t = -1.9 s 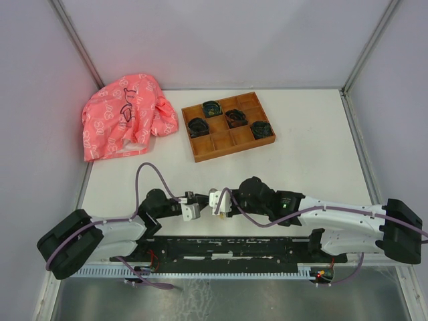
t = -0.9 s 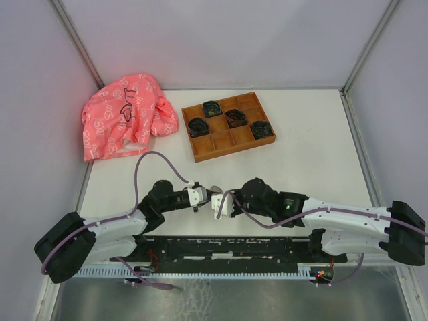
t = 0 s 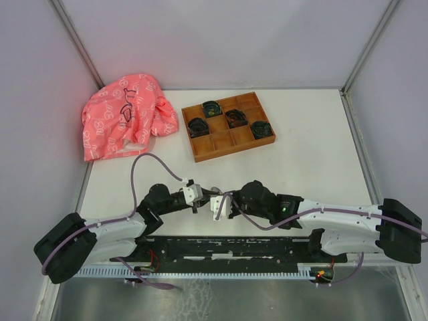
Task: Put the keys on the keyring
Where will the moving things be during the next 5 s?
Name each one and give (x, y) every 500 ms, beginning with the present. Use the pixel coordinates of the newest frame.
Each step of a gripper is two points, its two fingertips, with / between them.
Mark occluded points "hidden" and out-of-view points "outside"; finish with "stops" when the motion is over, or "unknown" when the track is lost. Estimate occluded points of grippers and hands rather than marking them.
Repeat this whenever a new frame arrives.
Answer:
robot's left gripper: (220, 193)/(220, 193) (220, 188)/(221, 191) (222, 191)/(224, 198) stops

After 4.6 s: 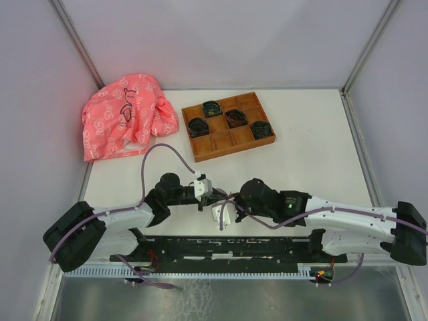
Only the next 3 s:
robot's left gripper: (227, 196)/(227, 196) (225, 198)/(225, 198) (224, 195)/(224, 195) (221, 188)/(221, 188) (227, 183)/(227, 183) (231, 193)/(233, 196) (209, 165)/(223, 175)
robot's right gripper: (231, 195)/(231, 195) (229, 197)/(229, 197) (227, 197)/(227, 196) (239, 193)/(246, 179) (251, 179)/(271, 169) (259, 177)/(283, 170) (271, 175)/(297, 171)

